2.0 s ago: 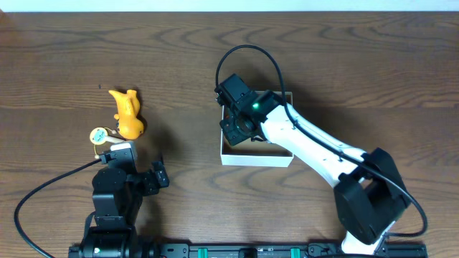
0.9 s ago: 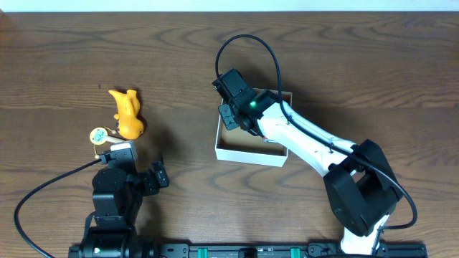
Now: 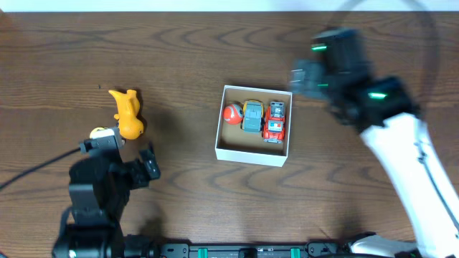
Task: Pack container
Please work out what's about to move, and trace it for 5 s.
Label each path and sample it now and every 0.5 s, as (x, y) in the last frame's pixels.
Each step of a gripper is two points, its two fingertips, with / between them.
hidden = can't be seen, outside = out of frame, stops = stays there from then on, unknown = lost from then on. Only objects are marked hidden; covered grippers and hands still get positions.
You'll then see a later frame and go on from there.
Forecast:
yellow rubber animal toy: (128, 115) (128, 115) (128, 115) (128, 115) (128, 115) (128, 113) (130, 113) (139, 109) (147, 108) (150, 108) (152, 108)
robot's left gripper: (108, 150)/(149, 144) (64, 155)/(102, 135) (73, 159)/(106, 139) (77, 160)/(105, 135) (93, 158)/(112, 129) (99, 154)/(117, 126) (99, 151)/(116, 123) (106, 160)/(123, 134) (114, 155)/(119, 147) (116, 153)/(117, 151) (132, 119)/(134, 117)
robot's right gripper: (309, 73)/(350, 82) (351, 98)/(387, 117) (346, 107)/(383, 124) (346, 112)/(384, 127) (345, 115)/(383, 129) (344, 119)/(383, 132) stops

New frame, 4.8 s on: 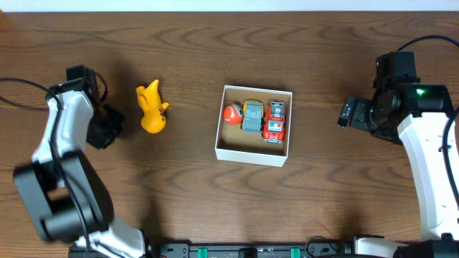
yellow rubber animal toy: (152, 108) (152, 108) (152, 108) (152, 108) (152, 108) (152, 108) (149, 108) (176, 110) (234, 118) (249, 137) (253, 142)
small rattle drum with wooden handle: hidden (238, 98) (249, 120) (262, 147) (263, 150) stops
robot's left gripper: (115, 138)/(117, 136) (193, 111)/(196, 111) (239, 138)/(240, 140) (239, 134)/(243, 148) (190, 89)/(217, 117) (123, 89)/(157, 90) (146, 108)/(157, 108) (157, 87)/(159, 88) (253, 118)/(255, 120) (255, 134)/(256, 136) (252, 133)/(260, 152)

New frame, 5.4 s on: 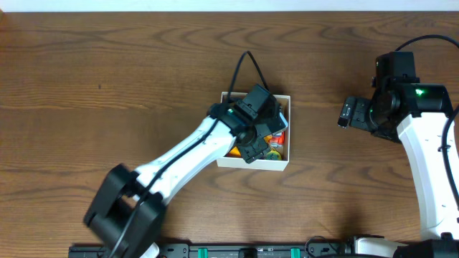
yellow rubber animal toy: (253, 144) (257, 146) (260, 147) (263, 148) (262, 148) (262, 149) (261, 149) (260, 149) (258, 150) stops
robot's left gripper: (251, 129)/(261, 151) (248, 116)/(253, 126) (257, 138)/(258, 139) (270, 152)/(270, 153) (265, 147)/(265, 148) (273, 135)/(273, 136) (274, 140)/(275, 141) (276, 154)/(276, 155) (273, 150)/(276, 154) (255, 122)/(270, 139) (204, 99)/(221, 108)

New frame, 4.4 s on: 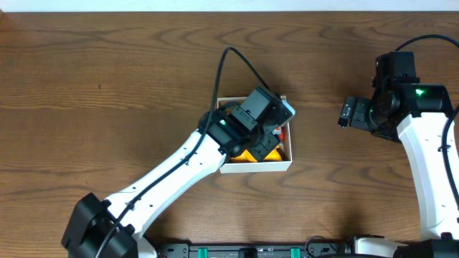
white cardboard box: (254, 134) (254, 134) (254, 134) (254, 134) (254, 134) (244, 136) (228, 139) (224, 141) (224, 142) (227, 140) (231, 138)
yellow rubber animal toy: (256, 151) (255, 151) (255, 150) (255, 150) (255, 150) (243, 153) (231, 156) (228, 158) (228, 158) (230, 156) (232, 154)
red striped ball: hidden hidden hidden hidden hidden hidden hidden hidden (201, 141) (204, 137) (207, 133)
grey and yellow toy truck: hidden hidden (250, 125) hidden (250, 125) hidden hidden hidden (219, 133) (222, 131) (227, 128)
red toy fire truck: (273, 124) (273, 124) (273, 124) (273, 124) (273, 124) hidden hidden hidden (238, 123) (243, 123) (248, 122)
robot's left gripper: (262, 127)/(274, 143) (206, 97)/(225, 108) (251, 126)/(252, 127) (274, 141)/(274, 141) (275, 150)/(276, 150) (265, 158)/(266, 158) (252, 156)/(252, 156) (249, 156)/(250, 156) (226, 130)/(233, 137) (157, 110)/(166, 109) (172, 121)/(177, 120)
robot's right gripper: (345, 119)/(384, 131) (344, 112)/(383, 124) (341, 111)/(380, 122) (340, 113)/(379, 124) stops

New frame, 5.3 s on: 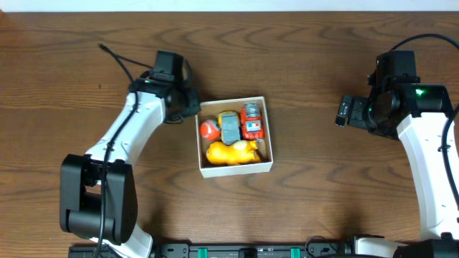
red striped ball: (209, 130) (219, 124) stops
grey and yellow toy truck: (229, 127) (239, 125) stops
red toy fire truck: (252, 122) (262, 123) stops
robot's left gripper: (192, 107)/(196, 106) (193, 105)/(202, 105) (123, 81)/(160, 82) (105, 85)/(147, 84) (89, 139)/(136, 135) (95, 169)/(140, 164) (97, 174)/(141, 169) stops
robot's right gripper: (340, 117)/(379, 128) (340, 113)/(379, 122) (348, 56)/(389, 61) (359, 65)/(405, 69) (359, 149)/(408, 150) (351, 180)/(397, 181) (352, 177)/(398, 178) (344, 160)/(389, 157) (336, 139)/(380, 135) (333, 145)/(374, 141) (333, 145)/(374, 141)

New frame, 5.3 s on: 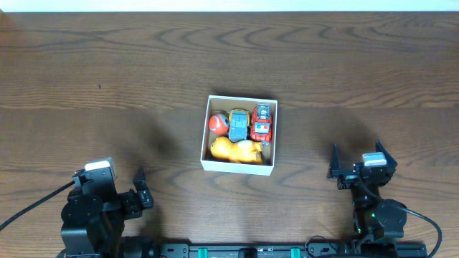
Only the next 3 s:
robot's left gripper: (97, 175)/(142, 170) (98, 181)/(142, 177) (101, 157)/(143, 151) (109, 148)/(148, 143) stops

